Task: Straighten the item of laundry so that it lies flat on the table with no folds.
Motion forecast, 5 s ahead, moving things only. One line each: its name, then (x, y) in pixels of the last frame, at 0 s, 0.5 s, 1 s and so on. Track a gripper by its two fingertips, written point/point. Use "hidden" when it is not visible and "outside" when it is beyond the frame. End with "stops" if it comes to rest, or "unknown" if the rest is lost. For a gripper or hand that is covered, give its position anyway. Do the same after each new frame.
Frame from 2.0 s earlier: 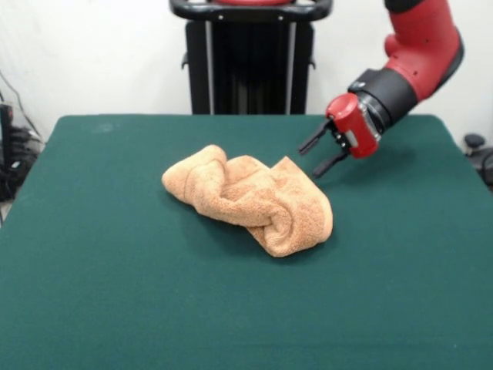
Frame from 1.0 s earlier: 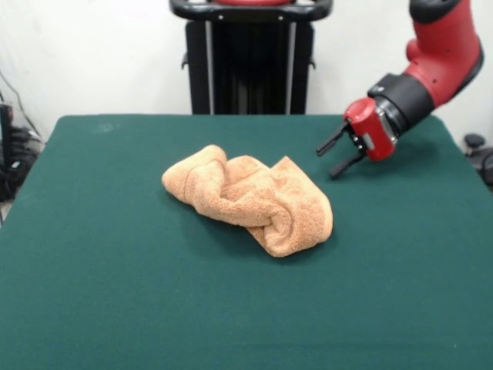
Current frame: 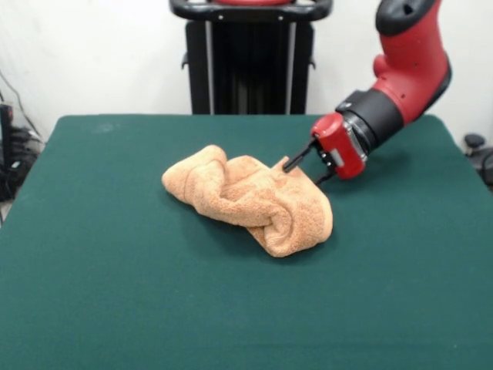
orange towel: (254, 199) (255, 200) (255, 200) (256, 189) (252, 160) (250, 135) (258, 130) (277, 163) (294, 194) stops
gripper: (299, 192)/(288, 174) (292, 188)/(292, 188) (292, 188)/(292, 188) (293, 174)/(293, 174) (270, 108)/(270, 108) (259, 60)/(259, 60) (266, 57)/(266, 57) (282, 76)/(257, 58) (279, 82)/(254, 64) (287, 85)/(261, 68) (286, 95)/(261, 78)

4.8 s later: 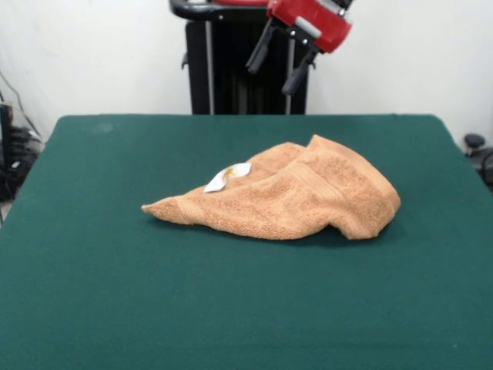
gripper: (285, 90)/(259, 73) (298, 110)/(274, 94) (314, 126)/(292, 111) (324, 135)/(302, 120) (347, 135)/(326, 121) (354, 140)/(333, 126) (349, 159)/(329, 145) (348, 164)/(328, 149) (343, 159)/(322, 143) (342, 154)/(319, 139) (331, 145)/(331, 145)

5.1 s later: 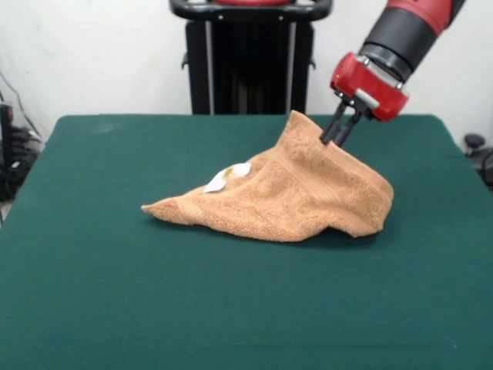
orange towel: (291, 190) (291, 186) (291, 177) (291, 172) (292, 173) (288, 147) (286, 113) (284, 98) (285, 97) (273, 92) (251, 85)
gripper: (331, 145)/(331, 145) (329, 142)/(329, 142) (316, 118)/(316, 118) (297, 107)/(297, 107) (299, 105)/(299, 105) (307, 72)/(307, 72) (314, 17)/(314, 17) outside outside outside outside

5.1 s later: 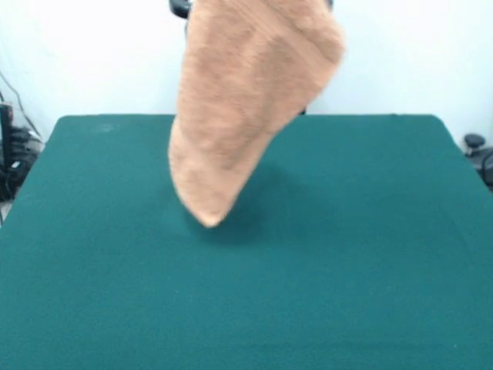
orange towel: (246, 83) (194, 88) (180, 91) (156, 103) (164, 129) (203, 158) (216, 178) (213, 187) (221, 183) (251, 157) (267, 137)
gripper: outside outside outside outside outside outside (261, 34)/(261, 34) (265, 61)/(265, 61) (275, 53)/(275, 53) outside outside

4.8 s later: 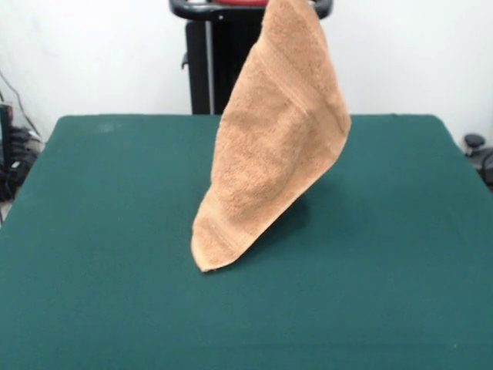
orange towel: (269, 141) (265, 132) (262, 139) (260, 160) (266, 170) (298, 144) (308, 68) (277, 19) (233, 19) (192, 51) (173, 68)
gripper: outside outside outside (294, 45)/(294, 45) (327, 80)/(327, 80) (336, 8)/(336, 8) outside outside outside outside outside

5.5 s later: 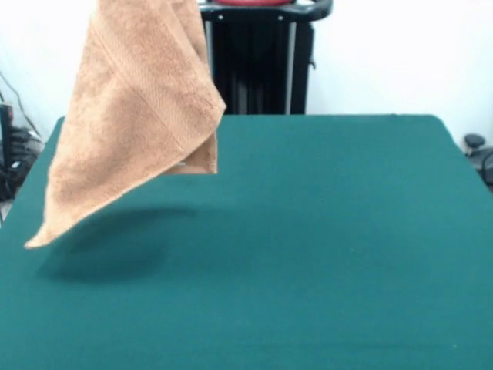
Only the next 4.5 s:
orange towel: (137, 106) (159, 129) (180, 161) (187, 173) (194, 175) (195, 178) (214, 205) (218, 211) stops
gripper: outside outside (184, 33)/(184, 33) (238, 59)/(238, 59) (277, 69)/(257, 60) (275, 74)/(246, 60) (262, 59)/(232, 44) (235, 53)/(204, 37) (225, 68)/(195, 52) (224, 80)/(195, 64)

